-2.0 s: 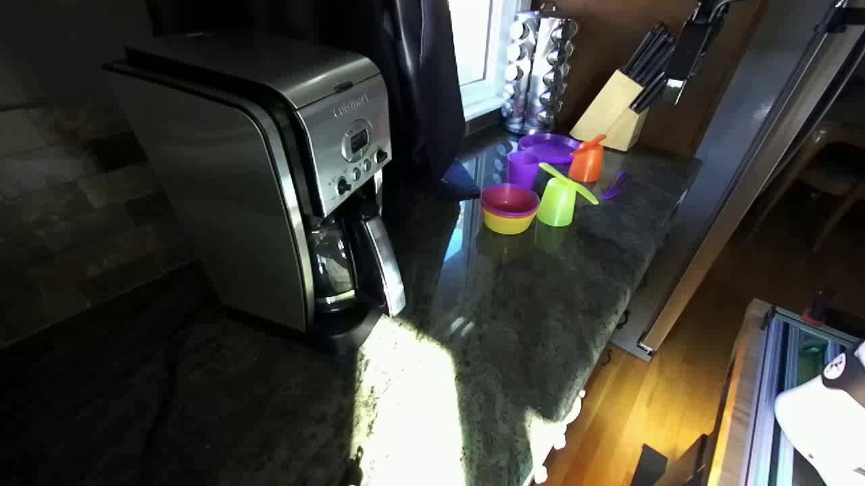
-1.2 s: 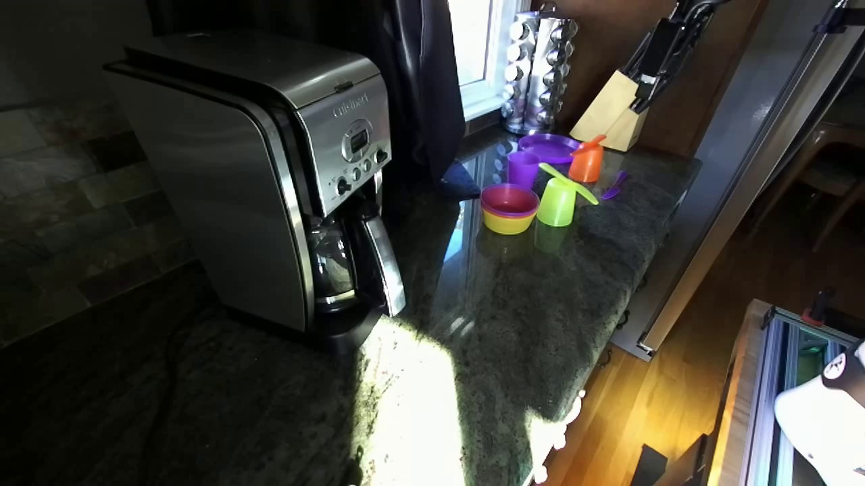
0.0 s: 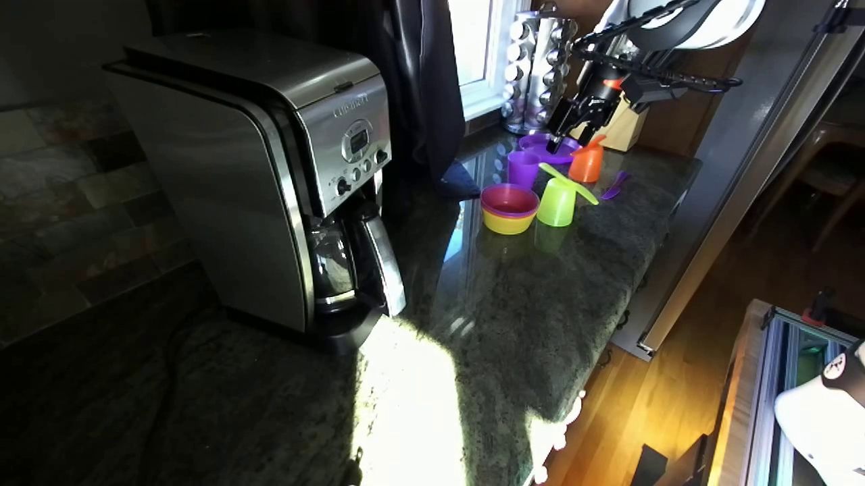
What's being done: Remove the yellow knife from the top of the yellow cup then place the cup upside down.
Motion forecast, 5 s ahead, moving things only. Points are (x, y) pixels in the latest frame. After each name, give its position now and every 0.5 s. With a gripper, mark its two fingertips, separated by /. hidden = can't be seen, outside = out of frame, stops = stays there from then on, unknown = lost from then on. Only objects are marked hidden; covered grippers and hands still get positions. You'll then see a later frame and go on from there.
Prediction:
yellow-green plastic knife: (569, 182) (569, 182) (569, 182) (569, 182) (571, 181) (572, 180) (579, 172) (607, 157) (622, 167) (630, 184) (625, 201)
gripper: (580, 145)/(552, 152) (578, 147)/(549, 153) (577, 156)/(548, 163) (574, 167)/(545, 174) (562, 173)/(547, 177) (555, 173)/(547, 175) (560, 167)/(553, 169) (589, 153)/(580, 154) (607, 160)/(598, 160) (614, 176)/(606, 177) (608, 197)/(601, 198)

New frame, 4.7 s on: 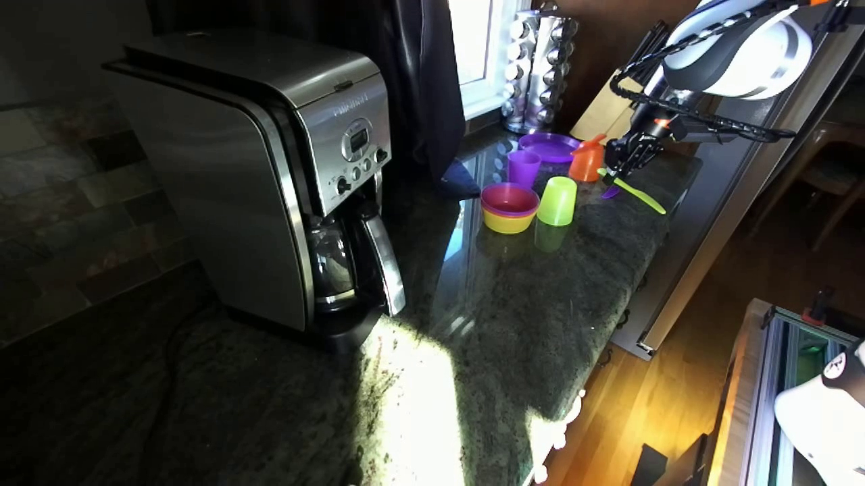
yellow-green plastic knife: (632, 190) (622, 207) (614, 219) stops
gripper: (613, 185)/(606, 185) (605, 199)/(598, 201) (604, 201)/(586, 204) (606, 191)/(577, 197) (607, 189)/(573, 190) (602, 191)/(565, 186) (595, 189)/(558, 180) (588, 199)/(550, 186) (581, 204)/(543, 192) (574, 210)/(537, 196) (571, 214)/(536, 203)

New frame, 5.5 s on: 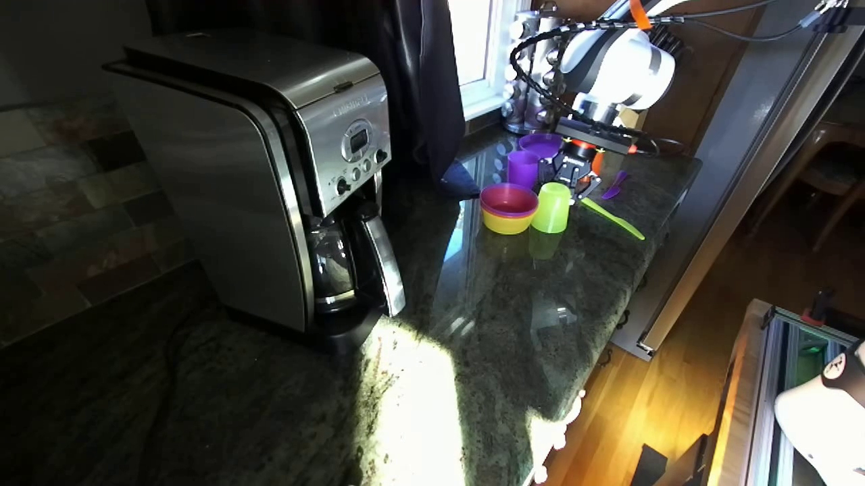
yellow-green plastic cup: (551, 209) (551, 209) (551, 209) (551, 210) (551, 212) (551, 207) (559, 196) (568, 190) stops
gripper: (560, 214)/(544, 208) (560, 214)/(543, 208) (572, 216)/(534, 204) (573, 221)/(533, 210) (567, 224)/(535, 215) (566, 222)/(535, 214) (569, 203)/(539, 196) (581, 191)/(551, 183) (586, 187)/(556, 181) (583, 187)/(553, 181) (582, 193)/(552, 188)

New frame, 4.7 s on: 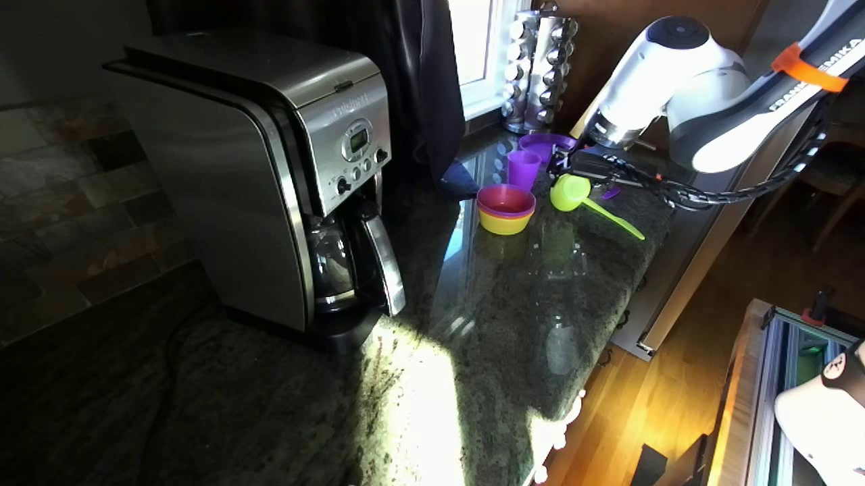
yellow-green plastic cup: (570, 192) (569, 201) (568, 220) (558, 220) stops
gripper: (582, 190)/(552, 184) (586, 197)/(549, 191) (587, 202)/(548, 195) (590, 205)/(551, 197) (591, 223)/(552, 214) (597, 188)/(557, 177) (614, 188)/(572, 179) (606, 205)/(563, 195) (597, 216)/(555, 206) (590, 221)/(560, 214) (576, 223)/(572, 222)

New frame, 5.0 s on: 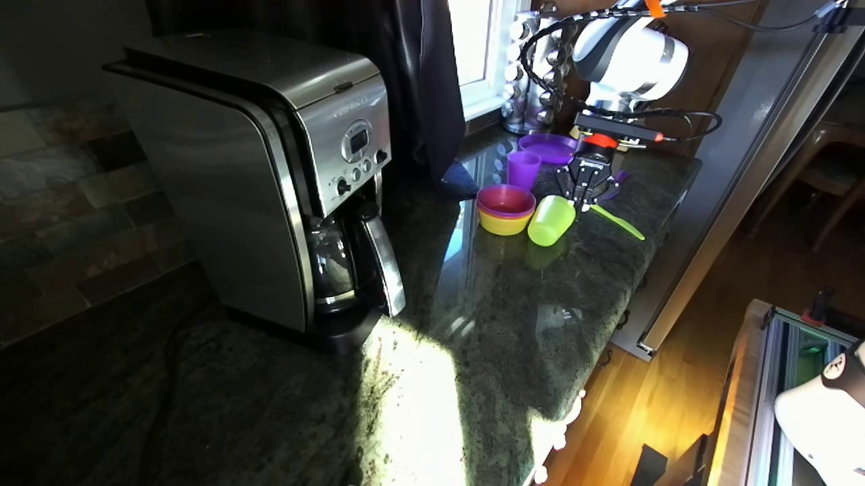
yellow-green plastic cup: (551, 220) (557, 215) (573, 198) (573, 186) (573, 177) (574, 169) (574, 171) (574, 177) (575, 184) (576, 189) (578, 194)
gripper: (576, 223)/(572, 222) (575, 213)/(574, 212) (594, 187)/(593, 187) (595, 168)/(594, 168) (585, 157)/(585, 157) (591, 150)/(590, 150) (591, 151)/(589, 151) (592, 158)/(591, 158) (591, 169)/(590, 169) (594, 178)/(589, 178) (606, 177)/(578, 177)

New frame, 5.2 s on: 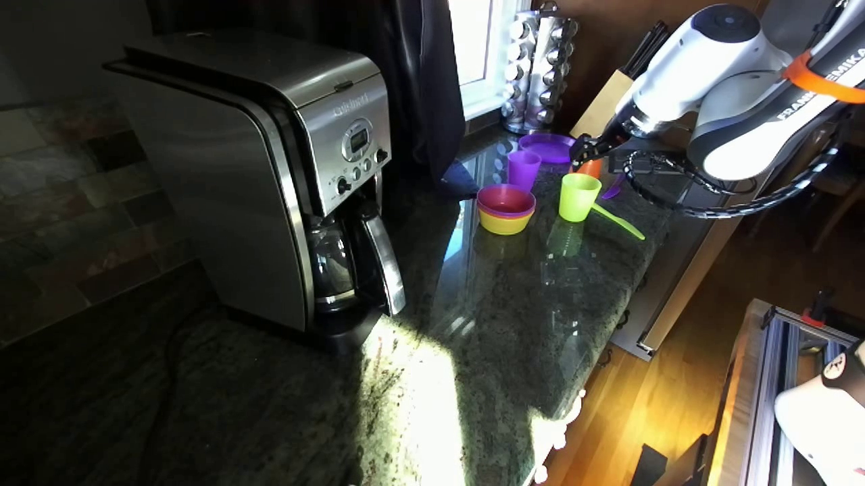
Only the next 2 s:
gripper: (610, 172)/(575, 171) (598, 177)/(564, 180) (583, 182)/(549, 185) (594, 171)/(558, 173) (657, 118)/(616, 121)

